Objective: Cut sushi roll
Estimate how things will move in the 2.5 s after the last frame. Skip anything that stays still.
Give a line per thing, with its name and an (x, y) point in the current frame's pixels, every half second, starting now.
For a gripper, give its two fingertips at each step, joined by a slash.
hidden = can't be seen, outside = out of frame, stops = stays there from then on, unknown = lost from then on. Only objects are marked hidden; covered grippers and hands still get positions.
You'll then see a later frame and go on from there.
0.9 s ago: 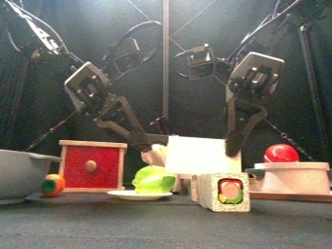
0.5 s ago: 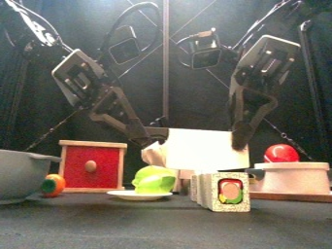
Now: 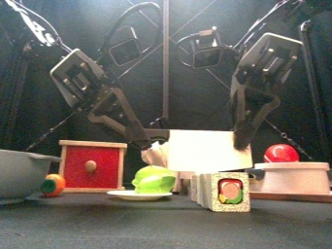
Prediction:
toy cleaver with pale blade and black handle: (199, 149) (200, 149) (200, 152) (201, 161) (203, 169) (204, 177)
toy sushi roll: (223, 192) (223, 192) (223, 192) (223, 192) (228, 193) (232, 194)
robot's left gripper: (148, 136)/(144, 131) (149, 135)/(144, 129) (148, 138)/(143, 132) (148, 148)/(143, 143) (148, 163)/(143, 160) (144, 161)/(138, 156)
robot's right gripper: (237, 141)/(236, 141) (237, 141)/(237, 141) (239, 145)/(238, 146) (241, 156)/(241, 157) (244, 173)/(243, 173) (251, 170)/(250, 171)

